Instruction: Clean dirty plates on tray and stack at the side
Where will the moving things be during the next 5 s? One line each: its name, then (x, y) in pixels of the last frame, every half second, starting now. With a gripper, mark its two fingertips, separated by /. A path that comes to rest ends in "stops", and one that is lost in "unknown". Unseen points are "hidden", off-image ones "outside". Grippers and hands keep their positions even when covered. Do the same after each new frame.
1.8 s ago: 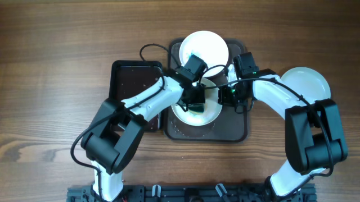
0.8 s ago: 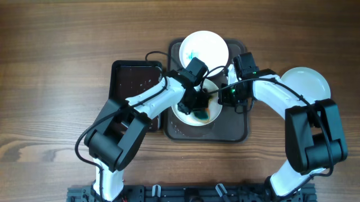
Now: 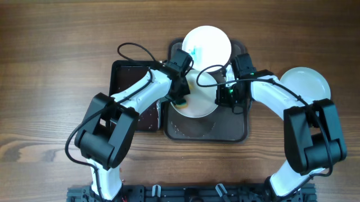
white plate: (195, 93) (197, 94) (197, 96) (196, 98) (194, 99) (195, 101) (197, 103) (185, 98) (147, 79) (134, 65) (136, 57)
green and yellow sponge: (182, 97) (202, 96) (212, 95) (195, 100) (176, 97) (165, 95) (142, 105) (130, 109) stops
robot's left gripper: (178, 95)/(178, 95) (205, 92)/(205, 92) (215, 96)/(215, 96) (193, 103)/(193, 103) (173, 100)/(173, 100) (151, 94)/(151, 94) (127, 108)/(135, 104) (118, 98)/(143, 85) (85, 103)/(109, 85) stops
robot's right gripper: (217, 102)/(218, 103) (220, 102)/(220, 102) (220, 102)/(221, 102) (219, 103)/(219, 103) (217, 103)/(218, 103) (218, 103)/(218, 103) (218, 103)/(218, 103) (225, 94)/(225, 94) (174, 74)/(174, 74) (163, 60)/(163, 59) (165, 52)/(165, 52)

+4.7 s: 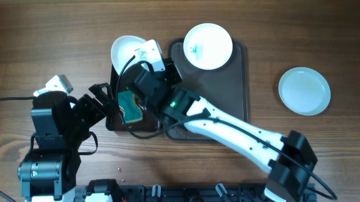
white plate: (133, 59) (138, 55) (141, 51) (142, 50) (140, 51) (137, 52) (137, 53) (145, 56) (179, 65) (236, 76) (294, 88)
robot's right gripper: (161, 56)/(161, 56) (167, 52)/(168, 52) (163, 53)/(164, 53) (163, 51)/(164, 51) (161, 50)/(161, 50) (154, 49)/(154, 49) (154, 49)/(154, 49) (155, 49)/(156, 49) (191, 55)/(191, 55) (275, 53)/(275, 53) (326, 103)/(326, 103)

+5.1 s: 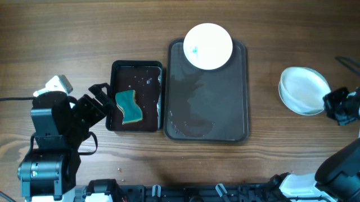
white plate with blue stain: (208, 47) (208, 47) (208, 47) (208, 47) (206, 49) (206, 58) (207, 75) (206, 90) (204, 102) stops
robot's left gripper: (82, 105)/(107, 86) (82, 105)/(107, 86) (82, 105)/(107, 86) (82, 105)/(107, 86) (82, 105)/(107, 86) (82, 105)/(107, 86) (82, 105)/(107, 86) (82, 105)/(107, 86) (89, 108)/(114, 90) (120, 113)/(133, 105) (132, 110)/(132, 110)
robot's right gripper: (326, 107)/(326, 108) (318, 99)/(324, 109) (241, 50)/(252, 52) (225, 50)/(235, 50) (226, 51)/(231, 51) (225, 61)/(226, 61) (231, 81)/(231, 81) (226, 108)/(226, 108) (230, 96)/(237, 96) (227, 95)/(234, 96) (227, 98)/(235, 100)

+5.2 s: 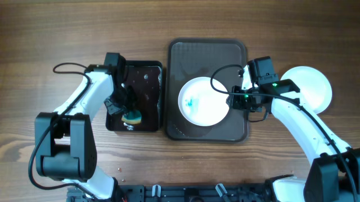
green and yellow sponge: (130, 111) (130, 96) (161, 86) (189, 96) (193, 103) (184, 104) (194, 98) (208, 105) (195, 104) (201, 101) (206, 103)
robot's left gripper: (131, 111)/(131, 111) (129, 93)/(129, 93) (158, 87)/(158, 87) (195, 92)/(195, 92) (189, 104)/(189, 104) (178, 102)/(178, 102) (196, 96)/(196, 96) (215, 106)/(215, 106) (183, 104)/(183, 104) (200, 94)/(200, 94) (215, 109)/(215, 109)
robot's right gripper: (227, 101)/(236, 103) (224, 102)/(231, 104) (226, 104)/(226, 104) (226, 104)/(226, 104) (224, 105)/(224, 105) (221, 106)/(221, 106) (224, 106)/(224, 106) stops

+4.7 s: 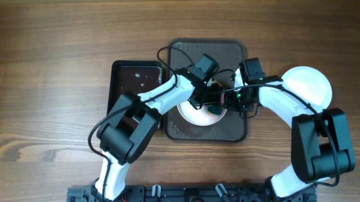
white plate with blue stain: (202, 102) (200, 103) (199, 103) (199, 104) (199, 104) (204, 103) (195, 95) (158, 91) (137, 80) (135, 66) (134, 60)
green and yellow sponge: (215, 101) (198, 105) (183, 103) (173, 92) (133, 97) (131, 102) (129, 105) hidden (129, 105) stops
robot's left gripper: (217, 103)/(217, 103) (203, 113)/(203, 113) (179, 102)/(180, 102) (181, 91)/(181, 91) (131, 96)/(131, 96) (126, 103)/(139, 97) (111, 87)/(137, 74) (97, 88)/(126, 77) stops
robot's right gripper: (225, 106)/(225, 106) (223, 107)/(223, 107) (222, 107)/(222, 107) (223, 107)/(223, 107) (223, 107)/(223, 107) (224, 108)/(224, 108) (227, 89)/(227, 89) (177, 87)/(177, 87) (162, 73)/(163, 73) (158, 53)/(158, 53) (158, 54)/(158, 54)

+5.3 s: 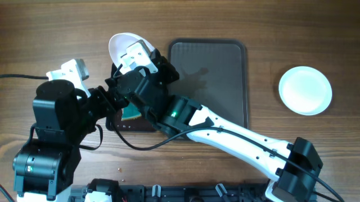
white plate with blue stain: (134, 57) (136, 55) (136, 54) (135, 53) (147, 52) (162, 51) (210, 47) (301, 74) (304, 92) stops
robot's right gripper: (156, 51)/(156, 50) (157, 49)/(157, 49) (157, 49)/(158, 48) (156, 47)/(156, 46) (159, 48)/(159, 48) (184, 56)/(184, 56) (250, 44)/(251, 44) (340, 89)/(340, 89) (317, 104)/(323, 115) (313, 77)/(315, 78) (308, 90)/(308, 90)

